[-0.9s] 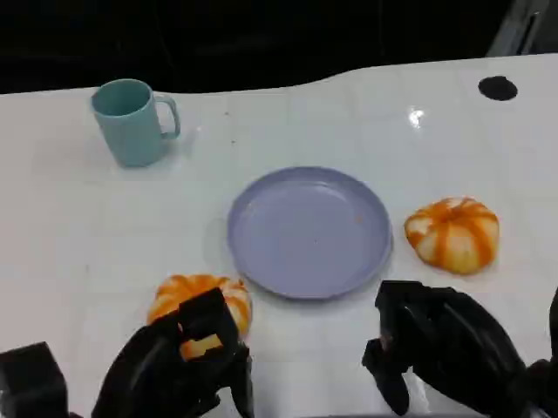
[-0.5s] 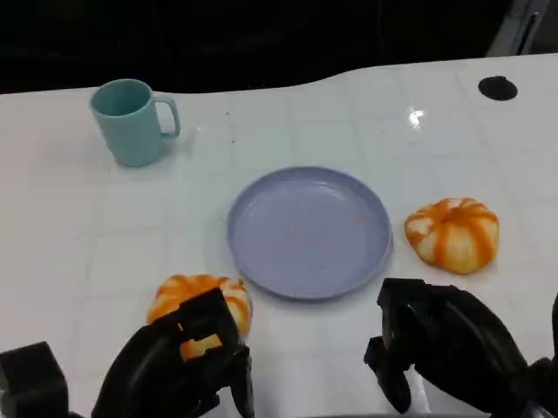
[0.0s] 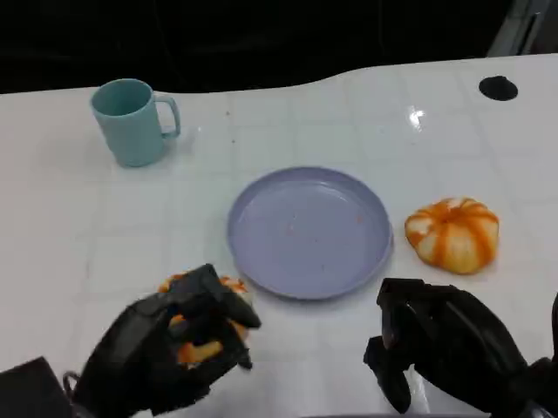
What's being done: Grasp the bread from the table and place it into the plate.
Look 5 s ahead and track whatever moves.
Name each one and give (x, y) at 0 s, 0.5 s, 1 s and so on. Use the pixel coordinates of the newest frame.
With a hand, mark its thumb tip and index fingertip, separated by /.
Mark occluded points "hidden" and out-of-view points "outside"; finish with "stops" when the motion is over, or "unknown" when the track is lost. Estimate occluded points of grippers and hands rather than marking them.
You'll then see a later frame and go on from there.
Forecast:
orange-striped bread bun: (200, 318) (200, 318) (200, 318) (198, 314) (195, 309) (183, 285) (188, 249) (224, 227) (273, 214) (294, 221) (296, 240)
left robot hand: (249, 367)/(259, 325) (208, 345)/(237, 236) (191, 360)/(231, 257) (190, 357)/(224, 271) (191, 349)/(215, 283) (184, 317)/(200, 267) (186, 284)/(203, 233) (223, 261)/(239, 209) (274, 244)/(289, 194) (290, 245)/(311, 185) (284, 258)/(314, 181)

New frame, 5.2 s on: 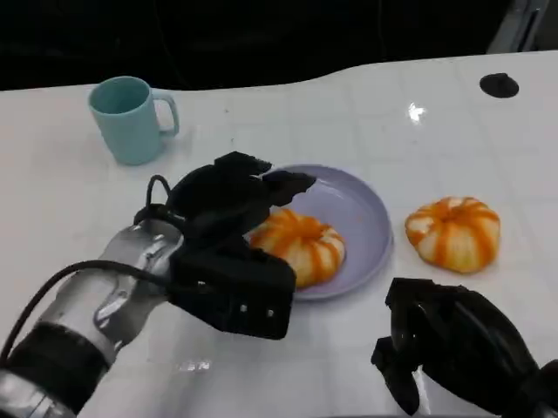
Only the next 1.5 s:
left robot hand: (281, 263)/(315, 179) (285, 270)/(298, 211) (265, 316)/(265, 283) (252, 386)/(249, 334)

